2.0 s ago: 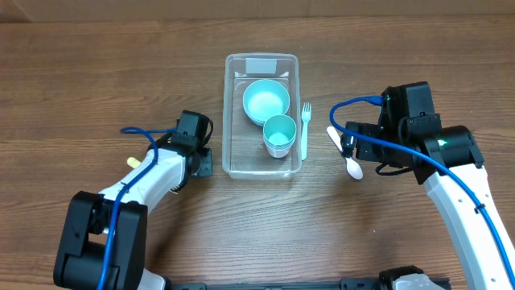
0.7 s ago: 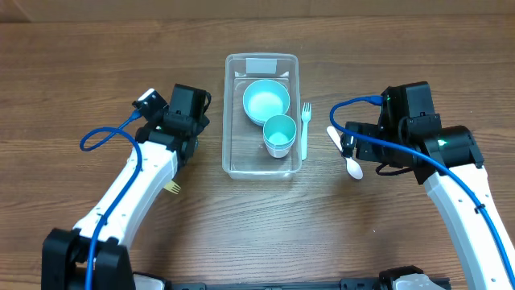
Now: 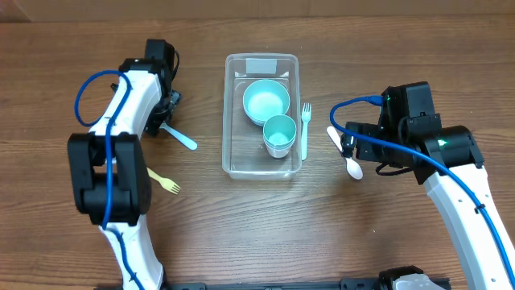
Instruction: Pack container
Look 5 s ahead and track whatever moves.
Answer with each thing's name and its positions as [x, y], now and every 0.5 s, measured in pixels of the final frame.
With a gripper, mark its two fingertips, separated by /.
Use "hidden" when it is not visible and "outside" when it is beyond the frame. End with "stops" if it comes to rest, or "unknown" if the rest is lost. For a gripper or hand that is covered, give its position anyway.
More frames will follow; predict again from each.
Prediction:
light blue plastic fork: [172, 132] [172, 132] [172, 129] [173, 129] [172, 125] [192, 93] [230, 107] [243, 124] stops
robot's left gripper: [150, 130]/[165, 108] [161, 128]/[168, 120] [166, 123]/[166, 123] [167, 131]/[171, 126] [169, 126]/[169, 125] [168, 91]/[168, 91] [236, 98]/[237, 97] [220, 113]/[252, 109] [150, 146]/[186, 119] [170, 220]/[191, 187] [153, 199]/[170, 165]

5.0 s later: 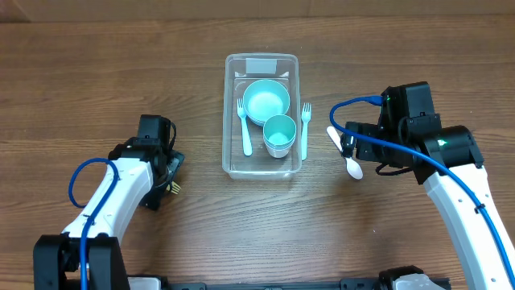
yellow plastic fork: [155, 176] [155, 176] [154, 162] [153, 145] [221, 106] [240, 113] [236, 128] stops
robot's left gripper: [153, 199]/[170, 165] [156, 195]/[172, 168] [161, 179]/[165, 174] [161, 170]/[161, 169] [230, 82]/[231, 82] [244, 117]/[244, 117] [217, 116]/[257, 111] [162, 132]/[209, 141] [171, 134]/[215, 147] stops

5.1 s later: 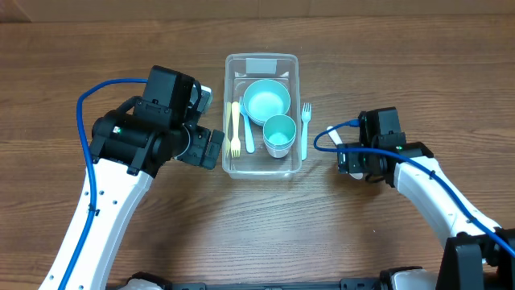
white plastic spoon: [345, 154] [344, 155] [345, 157] [309, 123] [276, 102] [261, 114] [245, 126] [239, 130] stops
teal plastic fork: [305, 130] [305, 130] [305, 130] [305, 130] [305, 130] [305, 130] [305, 130] [305, 130] [307, 131] [311, 132] [315, 133]
robot's right gripper: [340, 157]/[374, 157] [340, 166]/[356, 164] [345, 161]/[347, 161] [346, 112]/[346, 112] [252, 115]/[252, 115] [230, 122]/[247, 122] [333, 79]/[355, 86] [314, 112]/[335, 117] [300, 121]/[322, 124] [300, 123]/[324, 125] [311, 125]/[335, 128]

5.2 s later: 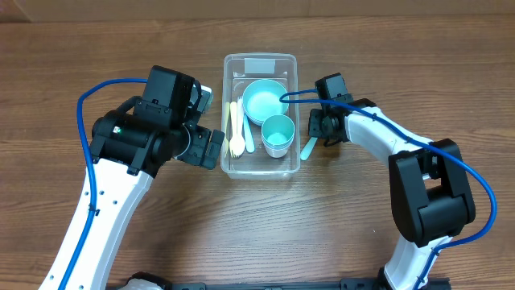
teal plastic fork: [317, 134] [286, 123] [255, 111] [240, 113] [249, 135] [250, 139] stops
robot's left gripper: [172, 132]/[216, 146] [172, 132]/[216, 146] [172, 132]/[216, 146] [172, 133]/[216, 147] [172, 133]/[216, 147] [172, 132]/[216, 146] [172, 133]/[216, 147] [172, 133]/[216, 147] [172, 133]/[216, 147] [156, 128]/[201, 146] [138, 165]/[185, 169]
robot's right gripper: [316, 128]/[328, 130] [320, 129]/[322, 129] [304, 70]/[304, 70] [235, 115]/[235, 115] [259, 83]/[278, 85] [341, 123]/[385, 132] [381, 143]/[432, 144] [360, 184]/[400, 184] [354, 179]/[393, 178] stops

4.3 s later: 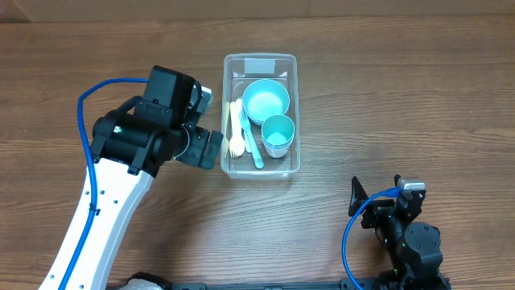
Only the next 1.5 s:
robot's left gripper: [170, 132]/[214, 147] [122, 139]/[179, 149] [149, 176]/[192, 178] [159, 173]/[199, 177]

